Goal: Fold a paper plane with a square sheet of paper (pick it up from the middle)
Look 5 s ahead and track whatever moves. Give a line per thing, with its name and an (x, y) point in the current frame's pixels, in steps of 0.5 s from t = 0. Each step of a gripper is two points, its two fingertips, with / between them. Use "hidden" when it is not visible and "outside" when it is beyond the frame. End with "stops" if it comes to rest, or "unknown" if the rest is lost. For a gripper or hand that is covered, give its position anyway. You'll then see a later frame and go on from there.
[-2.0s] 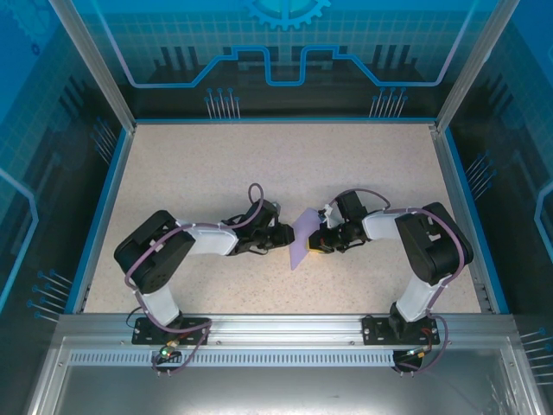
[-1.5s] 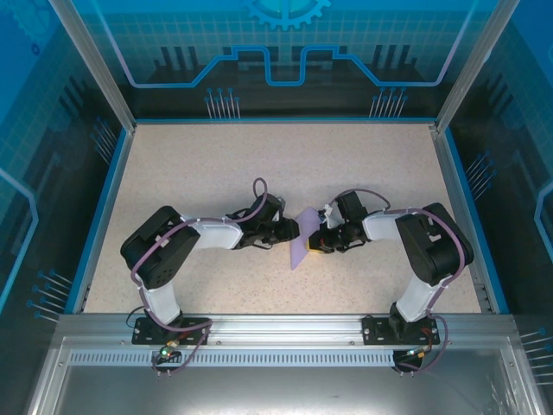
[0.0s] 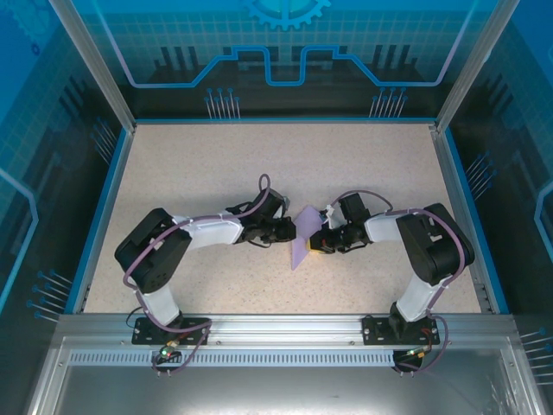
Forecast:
purple paper sheet: (308, 233) (309, 234) (309, 234) (309, 234) (310, 234) (312, 235) (314, 236) (317, 236) (318, 236) stops
robot's left gripper: (291, 235)/(294, 235) (293, 233)/(297, 234) (289, 245)/(295, 246) (294, 246)/(298, 246) (293, 247)/(295, 247) (296, 248)/(298, 249) (296, 250)/(296, 250) (300, 251)/(300, 251) (301, 253)/(301, 253) (302, 253)/(302, 253) (304, 252)/(306, 254)

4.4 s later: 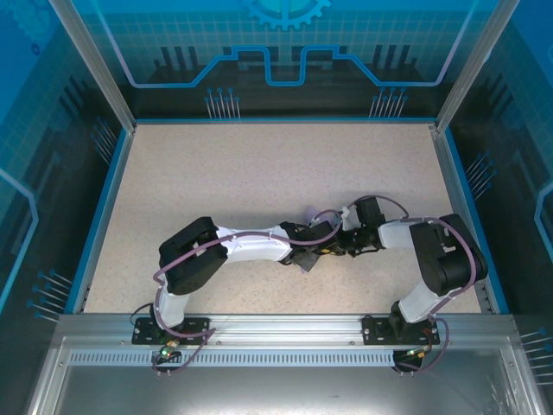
robot's left gripper: (302, 253)/(302, 253) (304, 252)/(305, 253) (306, 248)/(310, 251) (304, 253)/(308, 256) (307, 254)/(307, 254) (309, 256)/(309, 256) stops

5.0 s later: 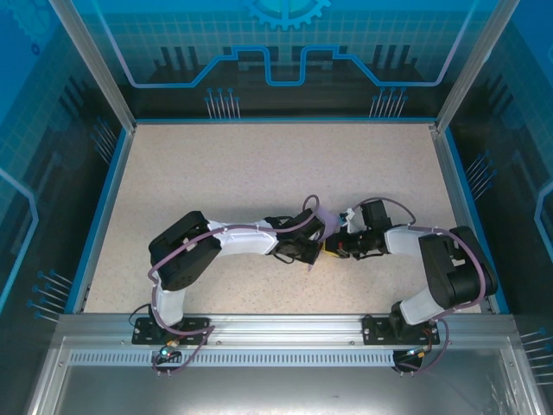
robot's left gripper: (312, 255)/(312, 255) (313, 254)/(313, 254) (315, 255)/(315, 255) (317, 253)/(317, 253) (319, 254)/(319, 254) (319, 255)/(319, 255) (319, 255)/(319, 255) (320, 255)/(320, 255) stops

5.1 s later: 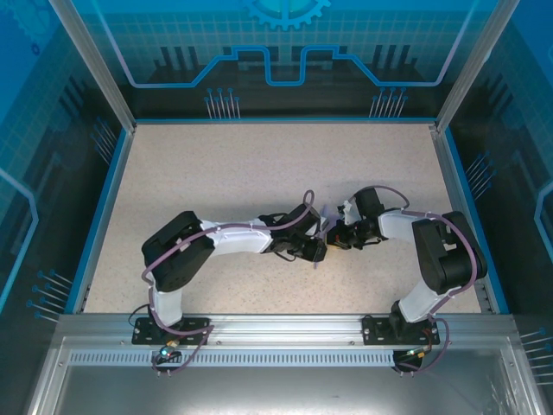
robot's left gripper: (318, 254)/(322, 256) (315, 261)/(319, 263) (314, 263)/(316, 264) (307, 269)/(309, 270) (319, 259)/(321, 260) (317, 267)/(319, 268) (310, 267)/(312, 268) (312, 264)/(314, 264) (310, 265)/(312, 266) (304, 267)/(306, 267) (319, 253)/(321, 253)

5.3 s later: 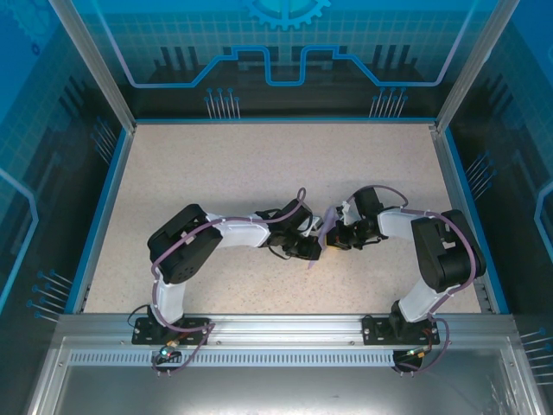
robot's right gripper: (326, 244)/(326, 244) (326, 244)/(326, 244) (325, 236)/(326, 236) (317, 241)/(318, 241) (315, 243)/(316, 243) (316, 241)/(316, 241) (316, 234)/(316, 234) (321, 220)/(321, 220) (328, 211)/(328, 211) (332, 198)/(332, 198) (340, 191)/(342, 192)

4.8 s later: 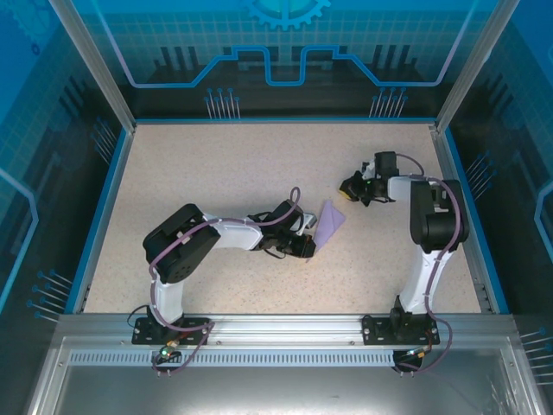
purple paper sheet: (327, 227) (325, 229) (324, 229) (324, 229) (324, 229) (325, 224) (326, 214) (326, 211) stops
robot's left gripper: (311, 253)/(313, 254) (307, 250)/(314, 252) (312, 243)/(324, 249) (305, 245)/(315, 250) (308, 246)/(309, 246) (310, 237)/(310, 237) (313, 230)/(313, 230) stops
robot's right gripper: (339, 190)/(339, 191) (338, 214)/(342, 218) (332, 229)/(338, 234) (338, 229)/(344, 234) (337, 230)/(343, 235) (330, 229)/(338, 236) (326, 216)/(332, 227) (322, 220)/(329, 232) (320, 218)/(326, 230) stops

